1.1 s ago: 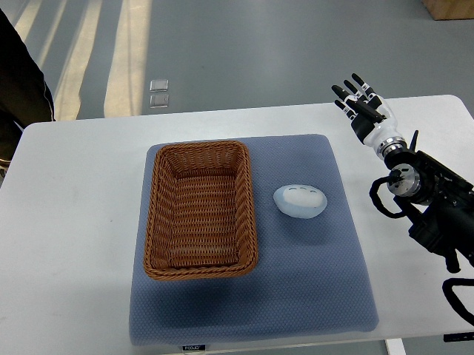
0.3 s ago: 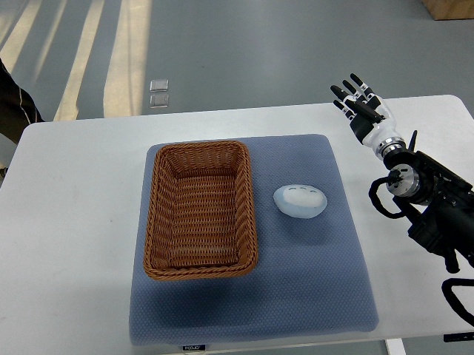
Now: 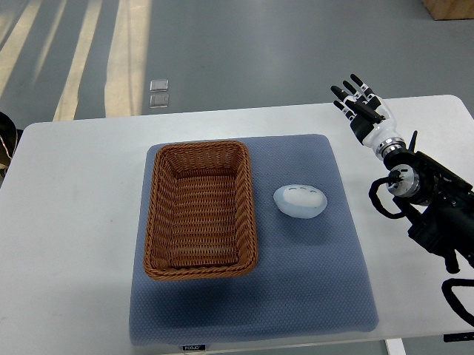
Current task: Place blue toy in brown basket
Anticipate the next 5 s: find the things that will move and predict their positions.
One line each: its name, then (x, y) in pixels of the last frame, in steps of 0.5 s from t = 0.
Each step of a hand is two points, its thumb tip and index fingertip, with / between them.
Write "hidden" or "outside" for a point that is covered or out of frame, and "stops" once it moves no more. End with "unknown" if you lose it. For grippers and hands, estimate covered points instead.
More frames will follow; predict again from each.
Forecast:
light blue plush toy: (300, 201) (300, 201) (300, 201) (300, 201) (300, 201) (300, 201) (299, 203) (302, 201) (307, 196) (286, 162) (214, 155)
black and white robot hand: (347, 101)/(353, 76) (344, 100)/(350, 74) (323, 90)/(333, 59) (291, 90)/(297, 52) (280, 150)/(247, 107) (320, 197)/(277, 166) (321, 217)/(277, 187) (314, 216)/(279, 190) (305, 203)/(285, 185) (281, 167)/(265, 148) (209, 159)/(193, 138)

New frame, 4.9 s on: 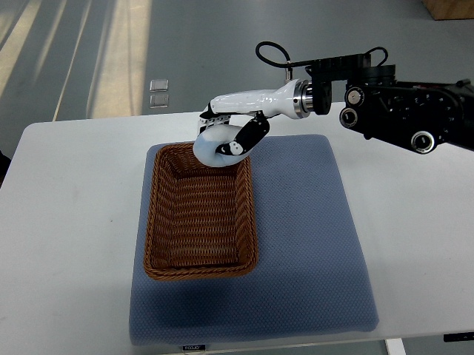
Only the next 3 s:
light blue plush toy: (221, 146) (184, 191) (183, 203) (184, 231) (184, 244) stops
black and white robot hand: (217, 150)/(200, 129) (179, 195)/(163, 173) (185, 209)/(159, 183) (192, 177)/(163, 138) (236, 93)/(231, 49) (293, 62)/(301, 23) (342, 82)/(347, 53)

